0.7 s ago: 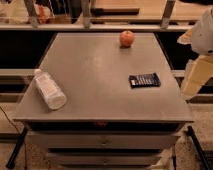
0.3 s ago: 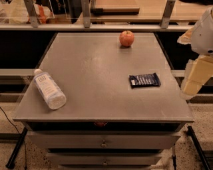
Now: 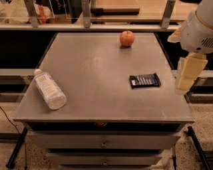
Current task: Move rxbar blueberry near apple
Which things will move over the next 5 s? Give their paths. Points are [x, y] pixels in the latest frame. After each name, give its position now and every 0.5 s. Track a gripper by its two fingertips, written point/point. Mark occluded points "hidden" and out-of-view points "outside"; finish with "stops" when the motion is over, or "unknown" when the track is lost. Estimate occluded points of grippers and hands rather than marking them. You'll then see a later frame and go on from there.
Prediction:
dark blue snack bar: [145, 81] [145, 81] [145, 81] [145, 81] [145, 81] [145, 81] [145, 80] [145, 78] [146, 71] [146, 64] [145, 53]
robot gripper with yellow fingers: [180, 92]/[169, 40] [169, 88]/[155, 44] [163, 88]/[149, 50] [158, 91]/[147, 58] [153, 93]/[144, 63] [151, 89]/[145, 68] [149, 85]/[145, 73] [149, 83]/[145, 71] [150, 77]/[146, 65] [150, 69]/[146, 57] [148, 58]/[145, 47]

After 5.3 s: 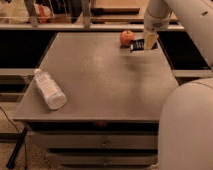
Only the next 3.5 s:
dark blue snack bar: [144, 44] [147, 39] [148, 39] [147, 39] [146, 40] [146, 47] [146, 49] [146, 49]
robot gripper with yellow fingers: [147, 50]/[144, 39] [149, 44]/[148, 33] [149, 44]/[149, 33] [149, 45]/[149, 34] [148, 46]/[148, 35] [147, 50]/[149, 29] [147, 53]/[149, 26] [147, 54]/[149, 25]

